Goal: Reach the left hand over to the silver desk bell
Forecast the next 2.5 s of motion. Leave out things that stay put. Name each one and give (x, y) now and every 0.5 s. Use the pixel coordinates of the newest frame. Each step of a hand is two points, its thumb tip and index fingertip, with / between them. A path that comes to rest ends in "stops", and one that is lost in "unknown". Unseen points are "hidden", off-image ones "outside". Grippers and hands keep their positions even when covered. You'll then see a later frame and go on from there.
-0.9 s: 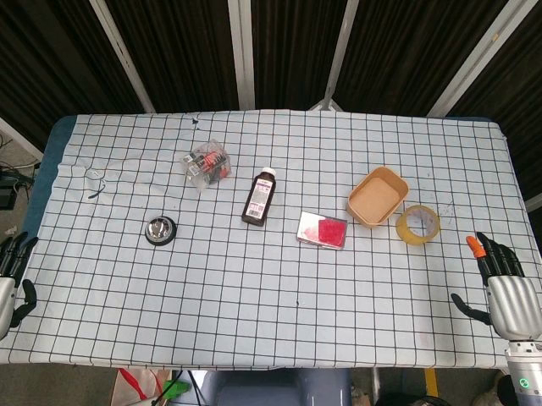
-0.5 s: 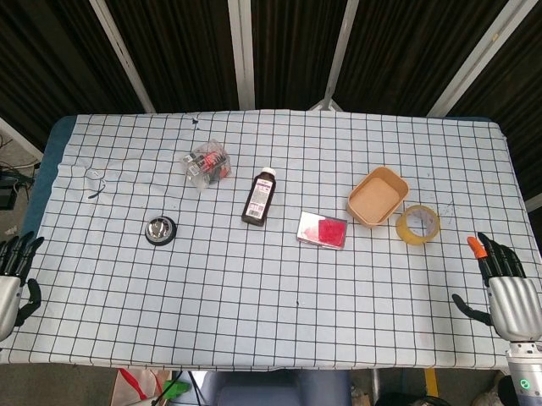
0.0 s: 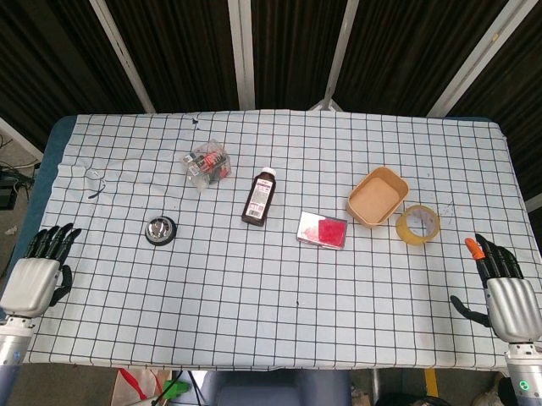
left robot hand: (66, 267)/(80, 230) (116, 239)/(130, 208) (141, 239)/(156, 209) (157, 239)/(172, 209) (140, 233)/(155, 202) (68, 263)/(80, 225)

